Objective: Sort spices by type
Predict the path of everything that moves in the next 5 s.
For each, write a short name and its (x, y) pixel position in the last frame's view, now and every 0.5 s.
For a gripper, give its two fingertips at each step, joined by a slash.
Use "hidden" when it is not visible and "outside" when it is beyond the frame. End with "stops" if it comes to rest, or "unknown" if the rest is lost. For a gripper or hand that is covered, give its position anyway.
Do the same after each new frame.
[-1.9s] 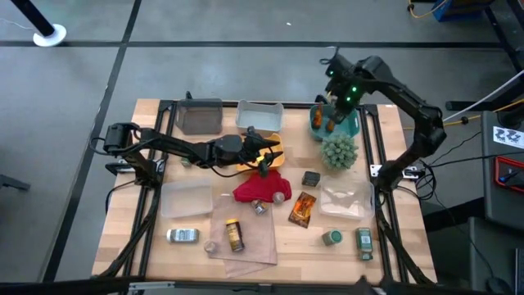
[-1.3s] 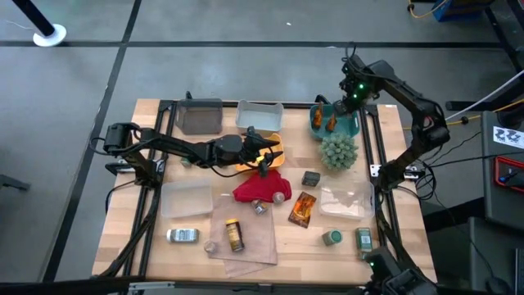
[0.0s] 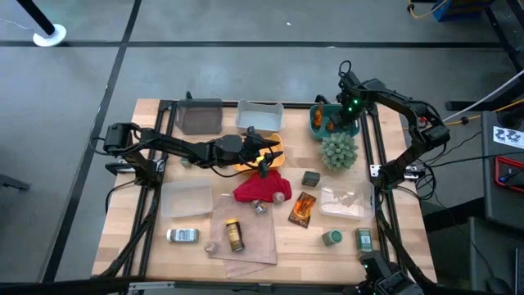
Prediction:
robot's left gripper: (280, 144)/(283, 152) (280, 144)/(283, 152) (280, 144)/(283, 152) (278, 140)/(281, 149) (262, 137)/(265, 146) (259, 142)/(262, 151) (260, 147)/(263, 156) stops
robot's right gripper: (343, 122)/(347, 121) (346, 121)/(351, 120) (351, 110)/(355, 108) (348, 108)/(352, 106) (330, 129)/(331, 124) (317, 173)/(316, 168) (307, 201)/(304, 195) (301, 207)/(297, 199) (306, 191)/(303, 177) (309, 183)/(310, 169) (309, 184)/(310, 171)

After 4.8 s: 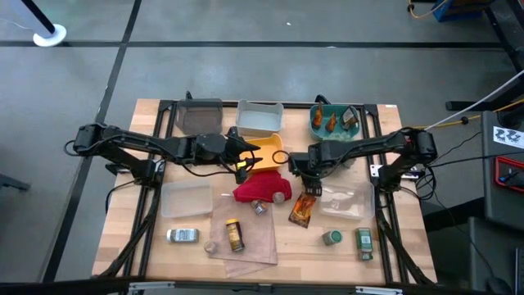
robot's left gripper: (260, 149)/(263, 158) (259, 150)/(262, 159) (259, 150)/(262, 159) (255, 144)/(257, 153) (250, 141)/(253, 150) (249, 142)/(252, 152) (249, 142)/(252, 152) (249, 142)/(252, 152) (249, 142)/(252, 152) (248, 143)/(251, 152) (231, 147)/(235, 155)
robot's right gripper: (309, 183)/(310, 170) (309, 182)/(310, 174) (305, 177)/(305, 171) (290, 162)/(289, 155) (270, 123)/(271, 117) (273, 118)/(274, 113) (274, 121)/(276, 116) (275, 122)/(277, 117) (275, 123)/(277, 115) (279, 116)/(281, 108) (270, 113)/(272, 104)

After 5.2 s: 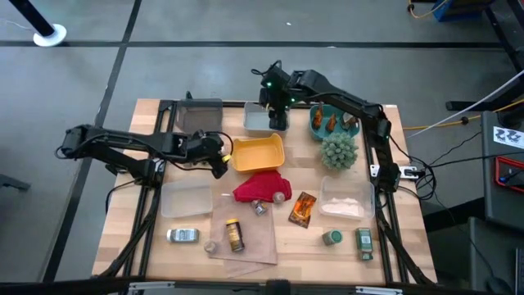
robot's left gripper: (221, 149)/(226, 156) (218, 153)/(223, 159) (220, 156)/(225, 162) (220, 157)/(225, 163) (222, 156)/(226, 163) stops
robot's right gripper: (269, 116)/(270, 107) (270, 130)/(271, 120) (272, 137)/(271, 127) (281, 136)/(280, 125) (302, 124)/(302, 113) (327, 119)/(328, 107) (335, 118)/(337, 106) (317, 129)/(318, 118) (304, 148)/(305, 138) (303, 154)/(304, 145) (299, 153)/(299, 143)

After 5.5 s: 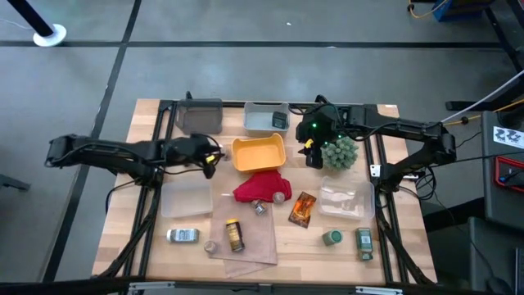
small clear spice shaker: (224, 154) (234, 150) (244, 147) (245, 149) stops
robot's left gripper: (222, 149)/(224, 153) (230, 143)/(232, 147) (242, 142)/(244, 146) (248, 145)/(251, 148) (247, 147)/(249, 151) (245, 147)/(249, 152) (245, 144)/(249, 151) (242, 133)/(246, 140) (240, 143)/(244, 151) (240, 148)/(243, 156) (239, 149)/(243, 157)
robot's right gripper: (298, 153)/(299, 143) (296, 151)/(297, 142) (295, 151)/(296, 141) (294, 150)/(295, 141) (294, 150)/(295, 141) (294, 150)/(295, 141) (294, 156)/(294, 147) (291, 179)/(289, 170) (285, 203)/(282, 194) (282, 203)/(279, 194) (280, 204)/(277, 194)

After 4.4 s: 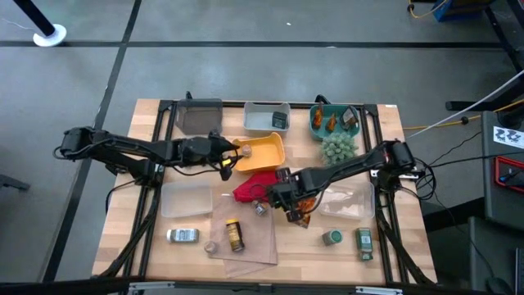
robot's right gripper: (281, 203)/(279, 194) (280, 204)/(278, 194) (279, 202)/(277, 194) (279, 202)/(277, 196) (276, 199)/(275, 192) (273, 185)/(272, 179) (264, 158)/(264, 152) (265, 148)/(265, 142) (264, 152)/(264, 146) stops

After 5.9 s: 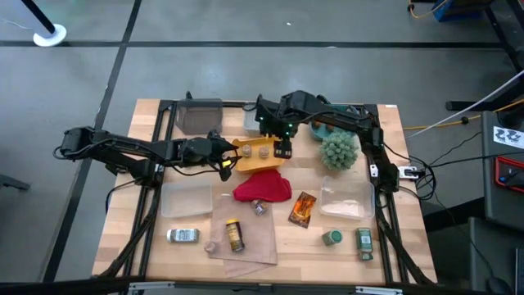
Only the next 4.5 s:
robot's right gripper: (279, 147)/(281, 134) (280, 162)/(289, 149) (317, 181)/(328, 171) (329, 224)/(337, 212) (336, 243)/(338, 227) (336, 247)/(336, 230) (338, 244)/(338, 228) (336, 243)/(335, 228) (334, 243)/(332, 230) (336, 231)/(336, 218)

